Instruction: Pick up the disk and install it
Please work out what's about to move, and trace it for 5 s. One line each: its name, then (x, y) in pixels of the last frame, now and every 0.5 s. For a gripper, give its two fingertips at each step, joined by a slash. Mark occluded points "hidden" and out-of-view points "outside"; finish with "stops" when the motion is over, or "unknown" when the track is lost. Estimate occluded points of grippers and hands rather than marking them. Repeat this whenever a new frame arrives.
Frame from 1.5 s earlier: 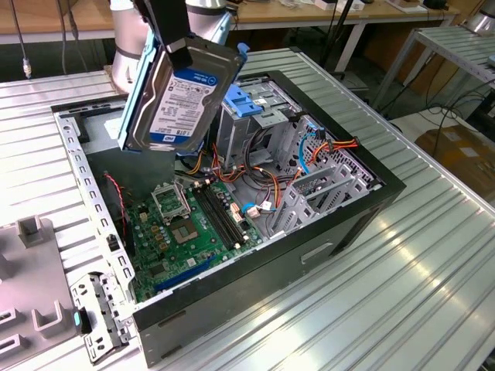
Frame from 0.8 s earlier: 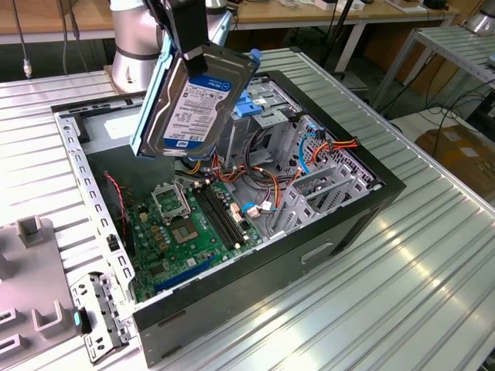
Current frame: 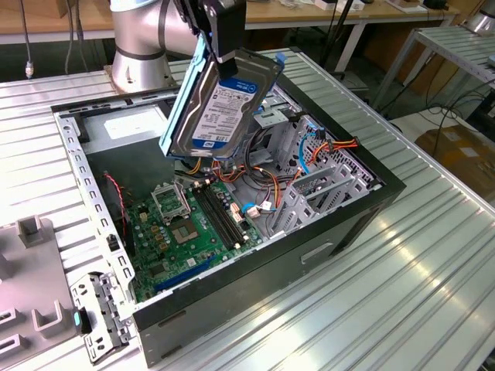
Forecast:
hard disk in blue caddy: (221, 103) (223, 102) (225, 102) (231, 107) (237, 111) (243, 116) (251, 121) (262, 126) (272, 132) (283, 137) (293, 141)
gripper: (216, 62)/(228, 74) (221, 62)/(232, 74) (222, 62)/(233, 74) (222, 62)/(234, 74) (226, 63)/(237, 75) (238, 72)/(250, 84) (251, 84)/(265, 98) (259, 89)/(273, 102) (267, 90)/(281, 104) (279, 99)/(293, 113) (288, 104)/(303, 118)

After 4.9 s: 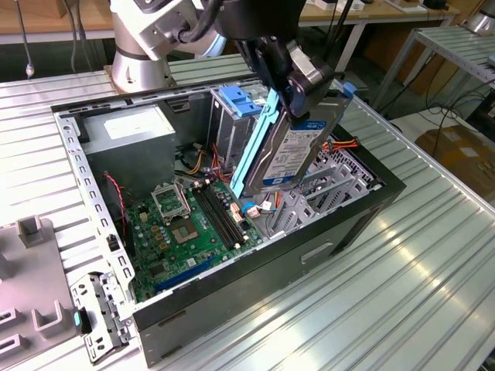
hard disk in blue caddy: (292, 141) (301, 140) (310, 139) (320, 138) (329, 137) (338, 135) (345, 131) (345, 133) stops
gripper: (288, 99)/(302, 114) (291, 106)/(305, 120) (301, 104)/(315, 118) (314, 102)/(328, 115) (331, 100)/(345, 113) (339, 98)/(354, 110) (345, 96)/(359, 108) (342, 102)/(357, 115) stops

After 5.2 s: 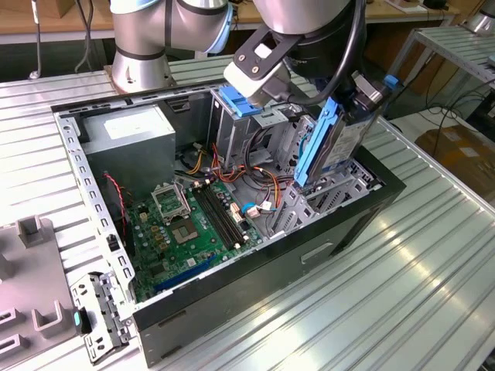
hard disk in blue caddy: (343, 135) (336, 139) (330, 143) (327, 145) (327, 145) (329, 144) (330, 142) (331, 141) (333, 140) (337, 137) (341, 134)
gripper: (340, 102)/(356, 114) (341, 103)/(356, 115) (338, 105)/(353, 117) (338, 105)/(353, 117) (338, 105)/(353, 117) (339, 103)/(354, 115) (339, 101)/(355, 113) (340, 99)/(355, 111) (342, 98)/(357, 110) (345, 97)/(361, 108) (350, 92)/(365, 104)

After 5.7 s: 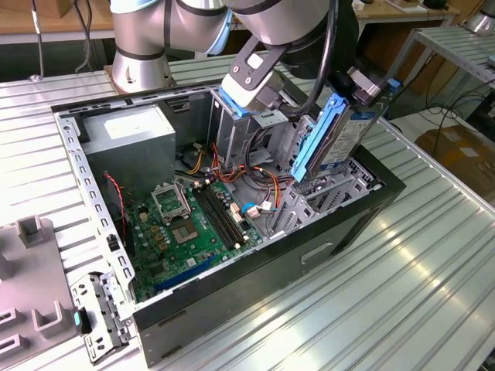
hard disk in blue caddy: (341, 133) (342, 133) (344, 133) (343, 136) (342, 138) (342, 139) (341, 140) (341, 140) (339, 143) (307, 202) (307, 202)
gripper: (349, 91)/(364, 102) (349, 91)/(364, 102) (349, 91)/(365, 102) (348, 94)/(363, 106) (345, 99)/(360, 111) (343, 102)/(359, 114) (343, 102)/(359, 114) (343, 101)/(358, 113) (342, 100)/(358, 112) (340, 98)/(360, 113) (344, 100)/(357, 110)

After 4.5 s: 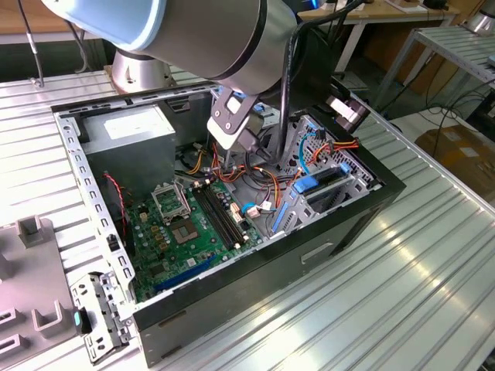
gripper: (340, 98)/(360, 113) (344, 100)/(357, 110) (346, 110)/(346, 111) (342, 118)/(342, 118) (327, 128)/(328, 129) (313, 139)/(313, 139) (301, 149)/(301, 149) (298, 152)/(298, 152) (299, 153)/(299, 154) (295, 155)/(295, 155) (300, 154)/(300, 154)

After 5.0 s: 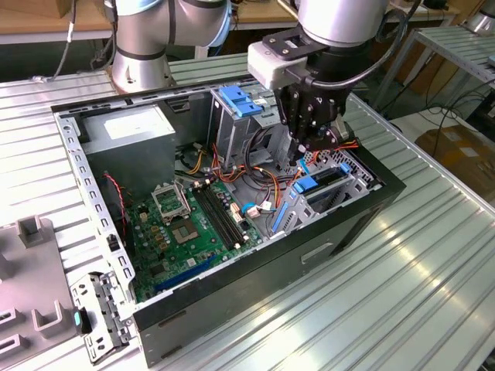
gripper: (300, 154)/(300, 154) (299, 157)/(299, 157) (307, 160)/(308, 160) (318, 158)/(318, 159) (318, 158)/(318, 159) (318, 158)/(319, 158) (320, 158)/(320, 158) (331, 153)/(331, 154) (340, 150)/(340, 150) (340, 150)/(340, 150) (344, 148)/(345, 148)

